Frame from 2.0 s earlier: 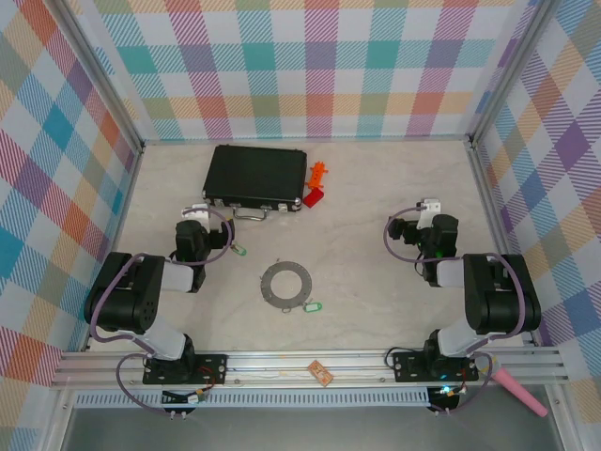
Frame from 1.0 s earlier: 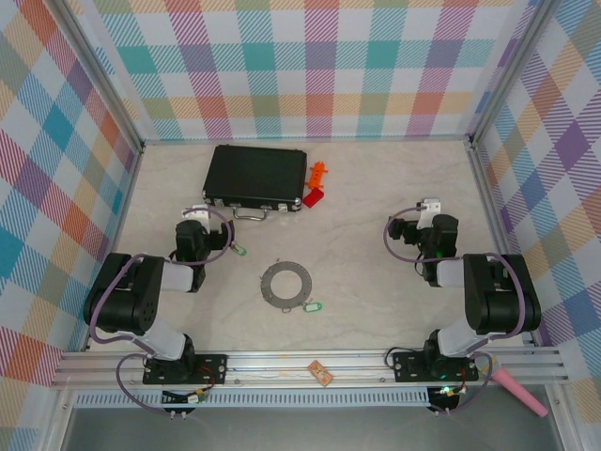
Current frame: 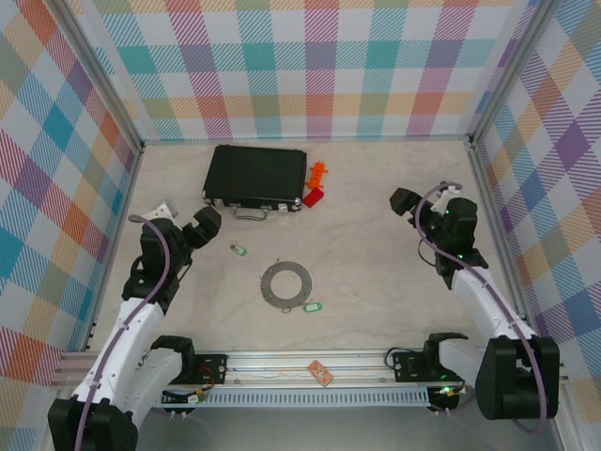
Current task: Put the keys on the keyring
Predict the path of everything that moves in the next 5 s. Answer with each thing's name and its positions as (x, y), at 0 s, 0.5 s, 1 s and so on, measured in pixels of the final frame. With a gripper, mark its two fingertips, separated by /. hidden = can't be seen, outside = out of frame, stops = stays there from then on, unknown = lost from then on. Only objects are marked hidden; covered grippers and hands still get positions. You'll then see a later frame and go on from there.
metal keyring disc with green tag: (286, 286) (286, 286) (286, 286) (286, 286) (286, 286) (286, 286) (286, 286) (285, 275) (286, 260) (288, 250) (291, 256)
robot's left gripper: (190, 228)/(213, 211) (228, 259)/(248, 254) (261, 262)/(274, 262) (275, 260)/(283, 261) (272, 263)/(278, 264) (271, 265)/(276, 265) (274, 262)/(277, 262) (274, 259)/(274, 259) (282, 230)/(282, 230) (283, 226)/(283, 227) (294, 233)/(294, 233)
robot's right gripper: (395, 191)/(416, 204) (336, 207)/(361, 210) (342, 228)/(368, 230) (344, 226)/(371, 230) (344, 226)/(371, 230) (344, 226)/(371, 230) (344, 226)/(371, 230) (345, 225)/(371, 229) (347, 226)/(372, 229) (346, 225)/(371, 227) (342, 230)/(366, 232)

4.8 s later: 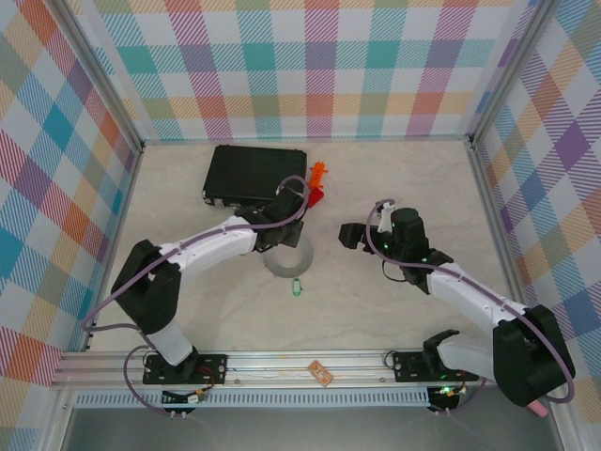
metal keyring disc with green tag: (288, 256) (295, 257) (298, 256) stops
robot's left gripper: (287, 228)/(287, 229) (297, 231)/(304, 233) (266, 254)/(276, 255) (265, 271)/(279, 274) (269, 271)/(281, 278) (273, 264)/(281, 268) (272, 262)/(282, 268) (276, 262)/(286, 268) (275, 263)/(285, 268) (271, 263)/(281, 268) (269, 259)/(278, 264)
robot's right gripper: (342, 229)/(367, 232) (341, 230)/(365, 232) (320, 240)/(336, 239) (318, 242)/(335, 240) (318, 243)/(336, 241) (318, 243)/(336, 241) (318, 242)/(336, 241) (318, 243)/(336, 241) (319, 243)/(336, 241) (317, 243)/(326, 243) (306, 257)/(306, 257)

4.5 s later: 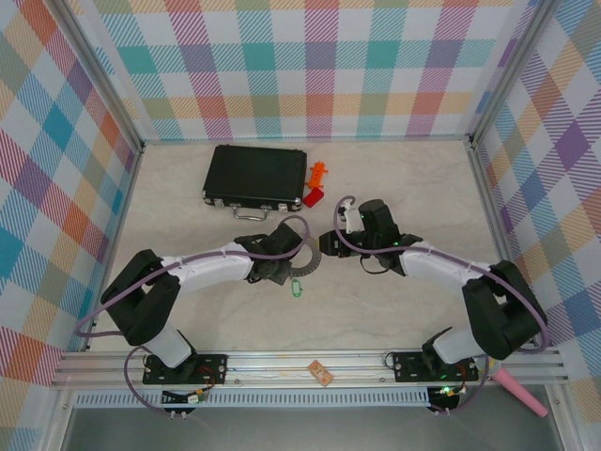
metal keyring disc with green tag: (298, 256) (300, 254) (303, 253) (306, 252) (306, 252) (305, 251) (305, 247) (306, 242) (304, 238) (300, 234) (306, 239)
robot's left gripper: (271, 263)/(281, 268) (269, 259)/(278, 264) (269, 260)/(279, 264) (279, 267)/(288, 273) (284, 266)/(293, 272) (289, 266)/(291, 268) (290, 263)/(291, 263) (293, 238)/(293, 238) (307, 227)/(307, 227) stops
robot's right gripper: (317, 243)/(325, 243) (306, 257)/(306, 257) (316, 254)/(316, 254) (321, 252)/(322, 252) (318, 248)/(322, 249) (317, 248)/(320, 248) (319, 247)/(322, 248) (335, 235)/(343, 234) (332, 233)/(342, 230) (329, 235)/(337, 231) (328, 235)/(336, 231)

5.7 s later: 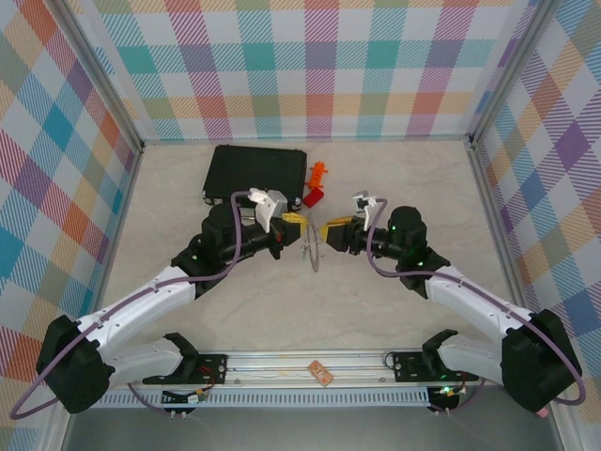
robot's left gripper: (305, 220)/(305, 220) (301, 219)/(301, 219) (296, 216)/(297, 216) (295, 216)/(295, 216) (301, 223)/(301, 223) (304, 224)/(304, 224) (305, 223)/(305, 223) (299, 224)/(303, 228) (304, 226)/(308, 231) (310, 231)/(313, 236) (314, 236)/(314, 236)
robot's right gripper: (321, 229)/(327, 225) (319, 223)/(325, 218) (319, 225)/(326, 220) (312, 234)/(320, 227) (312, 225)/(317, 221) (307, 226)/(310, 223) (308, 224)/(308, 224) (314, 229)/(314, 229) (320, 231)/(320, 231) (320, 234)/(320, 234) (320, 237)/(320, 237)

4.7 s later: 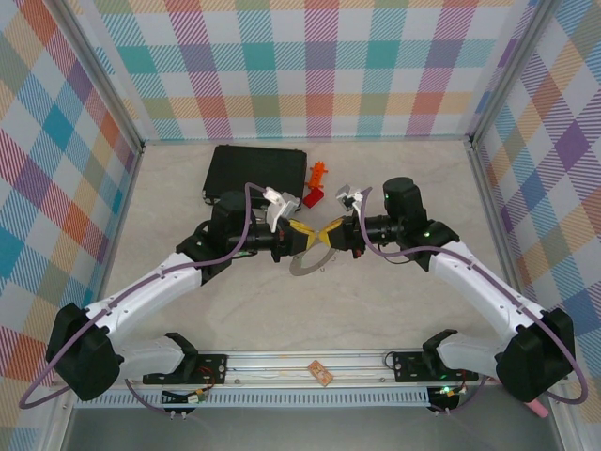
metal keyring disc with green tag: (314, 252) (316, 245) (317, 237) (319, 230) (318, 232) (324, 233) (321, 237) (319, 245) stops
robot's left gripper: (312, 233)/(314, 236) (315, 234)/(315, 234) (316, 217)/(316, 217) (316, 212)/(316, 212) (316, 212)/(316, 212) (316, 211)/(316, 211) (316, 210)/(316, 211) (311, 218)/(314, 222) (312, 227)/(315, 232) (318, 225)/(319, 228) (317, 229)/(318, 230)
robot's right gripper: (320, 236)/(320, 236) (319, 235)/(321, 232) (339, 219)/(344, 215) (329, 213)/(331, 210) (323, 209)/(323, 207) (320, 210)/(321, 208) (321, 209)/(321, 209) (323, 222)/(323, 222) (323, 227)/(323, 227) stops

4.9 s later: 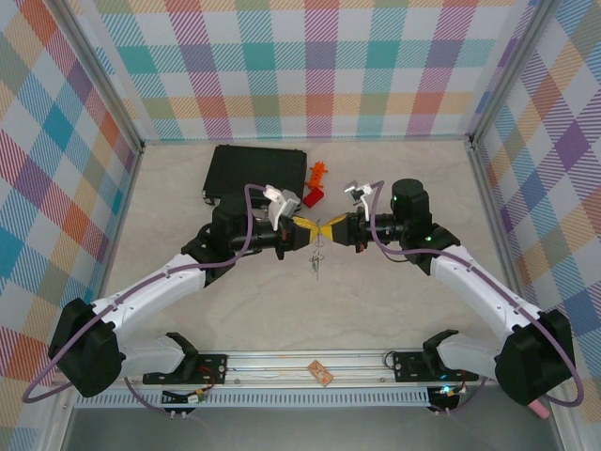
metal keyring disc with green tag: (317, 250) (317, 243) (317, 235) (317, 235) (317, 237) (316, 238) (315, 239) (317, 242) (319, 243) (318, 246) (320, 249)
robot's left gripper: (317, 229)/(318, 230) (318, 226)/(318, 226) (313, 216)/(313, 216) (312, 211)/(312, 211) (313, 213)/(313, 213) (314, 214)/(314, 214) (307, 214)/(311, 219) (296, 219)/(301, 225) (292, 217)/(299, 223) (292, 221)/(302, 228) (253, 225)/(272, 226)
robot's right gripper: (322, 230)/(322, 230) (322, 229)/(323, 225) (329, 215)/(331, 212) (324, 211)/(324, 208) (318, 212)/(318, 210) (317, 213)/(317, 213) (316, 217)/(316, 217) (318, 220)/(318, 220) (320, 222)/(320, 222) (321, 224)/(321, 224) (325, 227)/(325, 227)

